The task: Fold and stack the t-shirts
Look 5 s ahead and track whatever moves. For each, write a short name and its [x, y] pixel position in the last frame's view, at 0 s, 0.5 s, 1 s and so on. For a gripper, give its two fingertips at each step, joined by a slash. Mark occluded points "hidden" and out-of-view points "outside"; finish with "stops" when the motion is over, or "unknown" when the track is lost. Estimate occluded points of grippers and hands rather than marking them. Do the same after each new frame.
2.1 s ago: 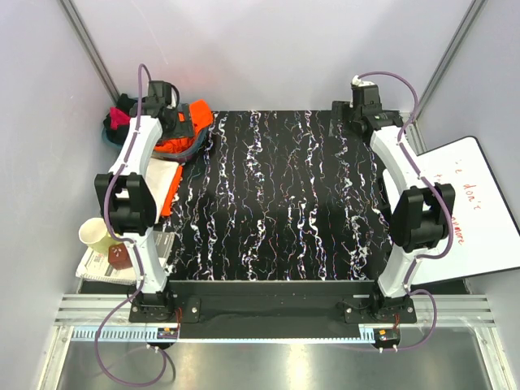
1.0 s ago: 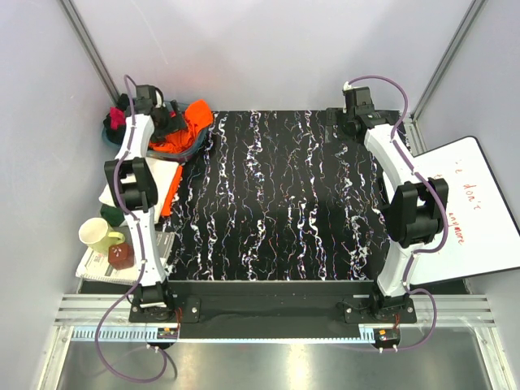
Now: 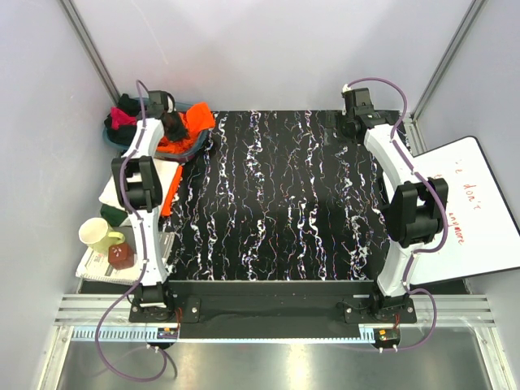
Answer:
orange t-shirt: [183, 130] [191, 114] [258, 135] [284, 203] [280, 204] [280, 204] [280, 204] [280, 204] [280, 204] [286, 202] [312, 194]
robot's left gripper: [188, 137]/[188, 137] [185, 89]/[185, 89] [261, 105]/[261, 104] [239, 199]/[262, 194] [235, 189]/[259, 186] [229, 192]/[254, 190] [223, 201]/[248, 199] [219, 202]/[245, 201] [230, 187]/[254, 186] [234, 185]/[257, 185] [243, 188]/[265, 189]
robot's right gripper: [328, 143]/[354, 143] [325, 145]/[351, 146] [340, 135]/[366, 140] [345, 136]/[371, 142] [291, 180]/[314, 177] [291, 201]/[307, 201] [282, 207]/[296, 207] [285, 204]/[285, 204] [292, 192]/[292, 192] [324, 172]/[324, 172] [347, 144]/[347, 144]

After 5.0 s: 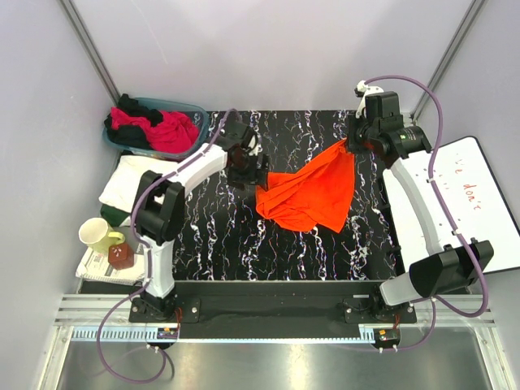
orange t-shirt: [314, 193] [315, 194] [289, 184] [265, 175] [265, 191] [265, 191] [265, 191] [265, 191] [265, 191] [265, 191] [260, 190]
robot's left gripper: [245, 189]/[267, 190] [276, 195]/[277, 195] [228, 161]/[228, 161] [251, 155]/[278, 158] [229, 170]/[256, 171] [206, 183]/[230, 180] [215, 175]/[235, 173] [218, 175]/[235, 173] [218, 178]/[227, 177] [222, 175]/[222, 175] [193, 125]/[193, 125]
robot's right gripper: [347, 144]/[347, 144] [347, 146]/[347, 146] [336, 148]/[336, 148] [340, 152]/[340, 152] [347, 174]/[347, 174] [345, 176]/[345, 176] [343, 176]/[343, 176] [343, 178]/[343, 178] [342, 179]/[342, 179] [341, 179]/[341, 179] [344, 149]/[344, 149]

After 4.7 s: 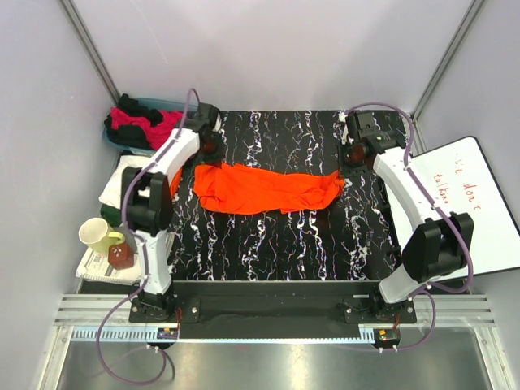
orange t-shirt: [264, 189] [258, 191] [252, 193] [248, 193] [261, 183] [254, 179] [256, 158] [244, 172] [261, 202] [276, 212] [281, 196]
robot's left gripper: [219, 165]/[219, 165] [183, 118]/[183, 118] [131, 124]/[131, 124] [121, 91]/[121, 91] [136, 83]/[136, 83] [194, 97]/[194, 97] [149, 75]/[149, 75] [113, 89]/[113, 89] [189, 71]/[189, 71] [212, 130]/[212, 130] [202, 128]/[202, 128]
robot's right gripper: [341, 176]/[341, 176] [350, 137]/[350, 137] [389, 129]/[389, 129] [395, 141]/[395, 141] [397, 136]/[397, 136] [359, 149]/[359, 149] [383, 115]/[383, 115] [399, 132]/[399, 132] [363, 134]/[363, 134] [339, 150]/[339, 150] [340, 134]/[340, 134]

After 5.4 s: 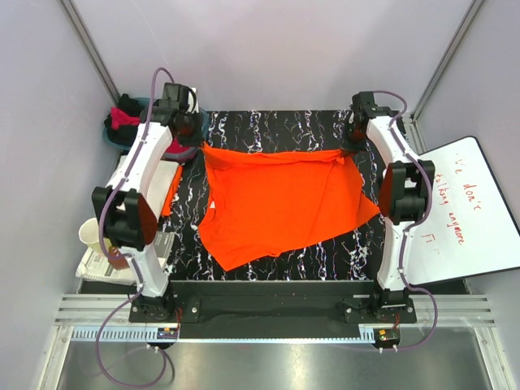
robot's left gripper: [203, 145]/[203, 145] [201, 188]/[201, 188] [184, 191]/[211, 187] [197, 187]/[223, 186] [205, 171]/[230, 170] [207, 174]/[232, 173] [205, 176]/[230, 176] [224, 176]/[242, 177] [233, 189]/[249, 190] [241, 189]/[241, 189] [238, 183]/[238, 183]
robot's right gripper: [343, 156]/[343, 156] [346, 168]/[346, 168] [349, 183]/[349, 183] [347, 190]/[372, 192] [342, 167]/[366, 171] [326, 171]/[326, 171] [330, 170]/[330, 170] stops

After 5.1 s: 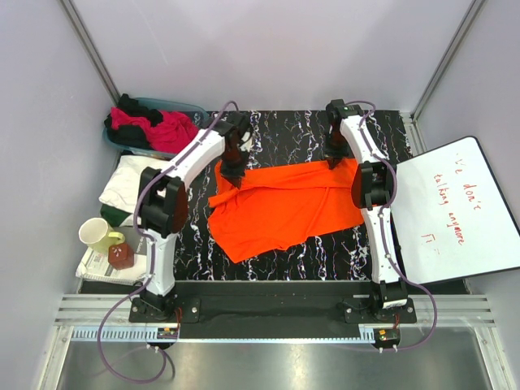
orange t-shirt: [286, 207] [286, 207] [286, 207] [285, 204] [284, 197] [284, 194] [284, 194] [284, 191] [282, 183] [280, 179] [280, 179]
robot's left gripper: [239, 187]/[239, 187] [218, 200]/[243, 208] [237, 181]/[237, 181] [220, 177]/[220, 177] [208, 161]/[208, 161] [216, 155]/[216, 155] [249, 181]/[249, 181] [245, 204]/[245, 204] [235, 196]/[235, 196] [235, 190]/[235, 190] [243, 205]/[243, 205]
robot's right gripper: [331, 169]/[331, 169] [331, 169]/[331, 169] [331, 169]/[331, 169] [331, 169]/[331, 169] [330, 163]/[330, 163] [344, 146]/[344, 146] [354, 174]/[354, 174] [352, 163]/[352, 163] [348, 160]/[348, 160] [345, 152]/[345, 152] [326, 188]/[326, 188]

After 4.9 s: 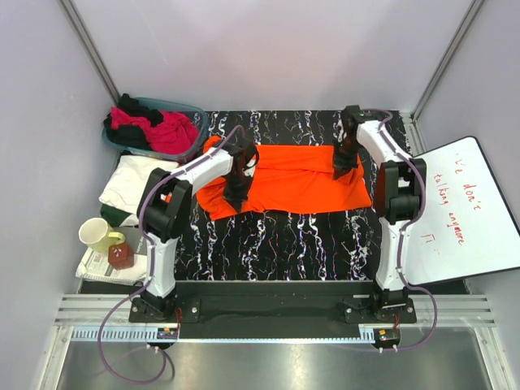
orange t-shirt: [280, 179] [280, 180] [278, 185] [275, 190] [275, 190] [277, 189] stops
robot's left gripper: [240, 211]/[240, 211] [249, 197]/[249, 197] [241, 219]/[241, 219] [208, 217]/[236, 216] [202, 252]/[222, 238] [215, 236]/[216, 236] [224, 193]/[224, 193] [226, 198]/[243, 181] [219, 212]/[234, 201] [222, 214]/[228, 210] [225, 208]/[225, 208]
robot's right gripper: [335, 178]/[335, 178] [322, 194]/[322, 194] [323, 196]/[323, 196] [324, 192]/[324, 192] [326, 194]/[326, 194] [326, 196]/[326, 196] [326, 197]/[326, 197] [326, 200]/[326, 200] stops

